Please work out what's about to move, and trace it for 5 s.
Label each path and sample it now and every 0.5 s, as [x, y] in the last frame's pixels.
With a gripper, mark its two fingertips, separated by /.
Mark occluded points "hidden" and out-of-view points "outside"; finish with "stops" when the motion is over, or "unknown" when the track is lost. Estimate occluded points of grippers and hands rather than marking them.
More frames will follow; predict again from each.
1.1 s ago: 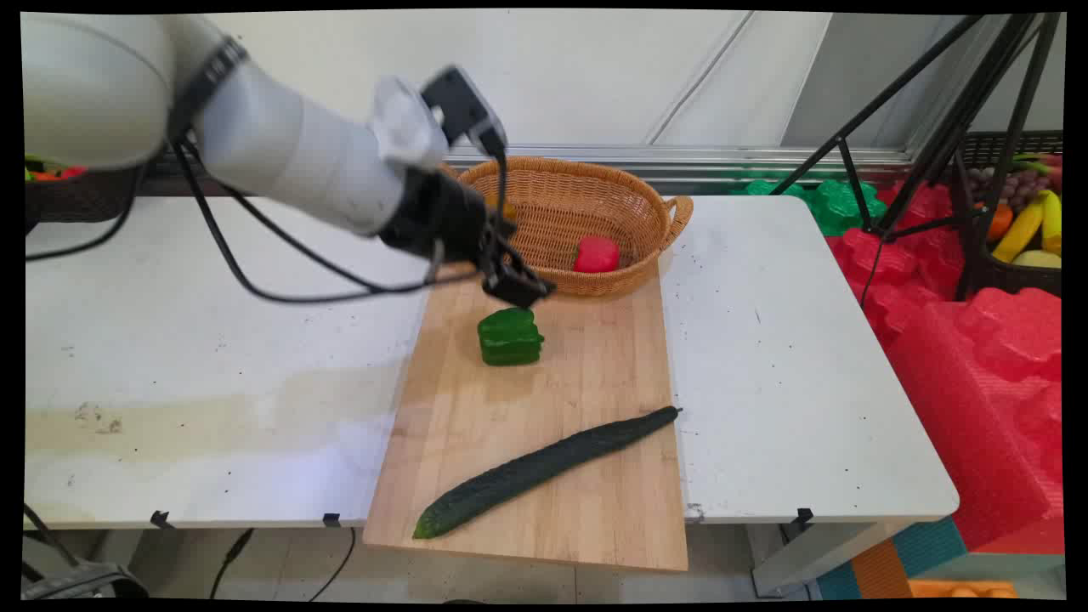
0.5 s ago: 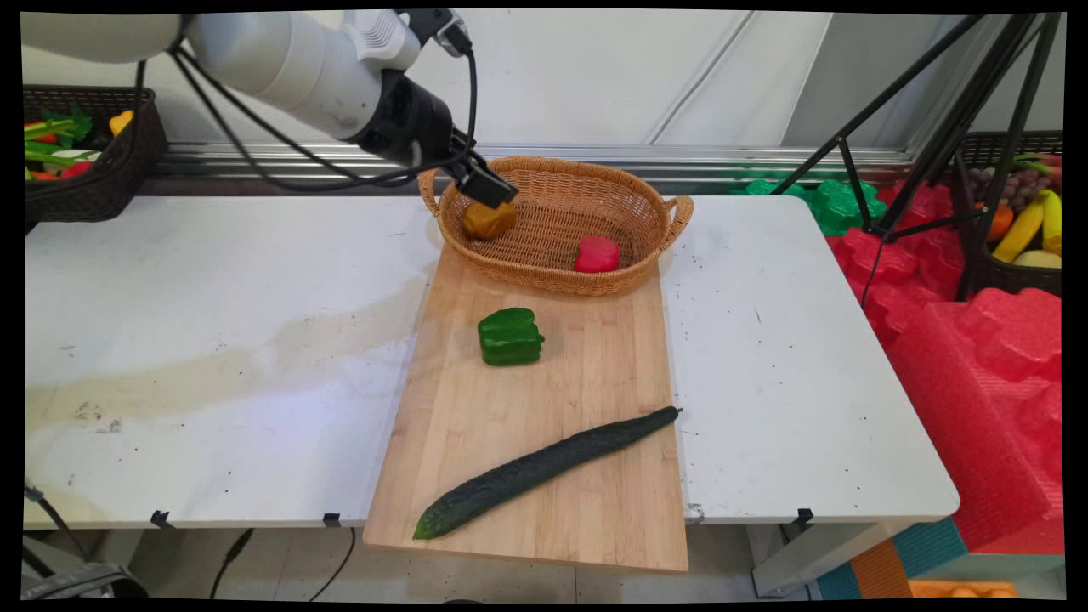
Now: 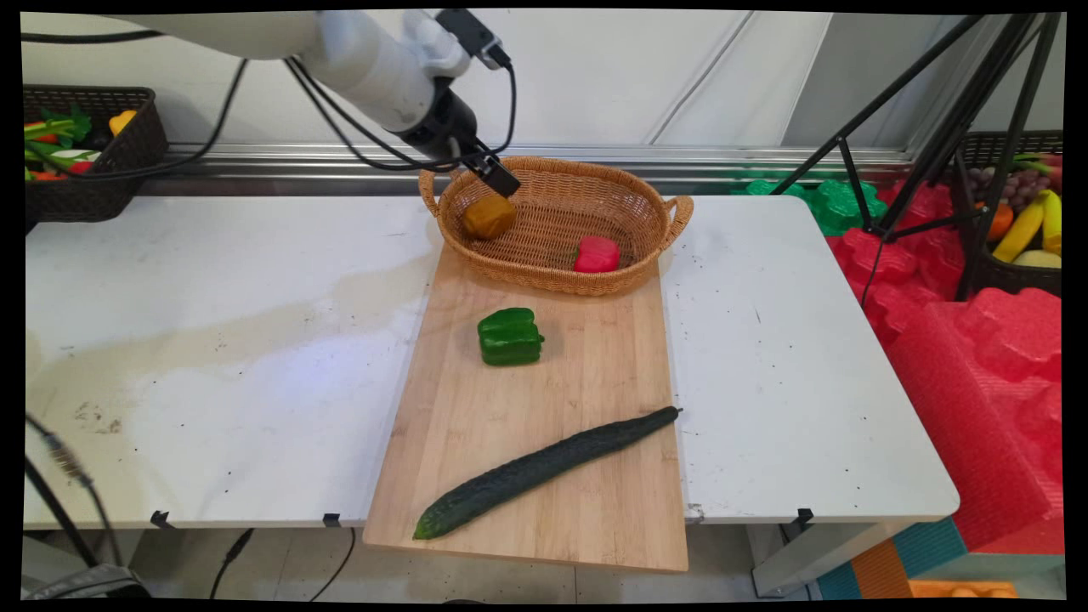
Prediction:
yellow-brown potato: [488, 216] [488, 216] [486, 216] [485, 216] [488, 194] [494, 151] [491, 166] [480, 223] [468, 289] [465, 336] [469, 370]
black two-finger gripper: [510, 192]/[501, 177] [523, 208]/[495, 189] [519, 217]/[484, 197] [512, 222]/[473, 204] [515, 199]/[479, 180] [518, 161]/[488, 141] [511, 179]/[497, 156] [491, 243]/[491, 211] [467, 318]/[479, 276] [458, 369]/[474, 320] [459, 402]/[474, 350]

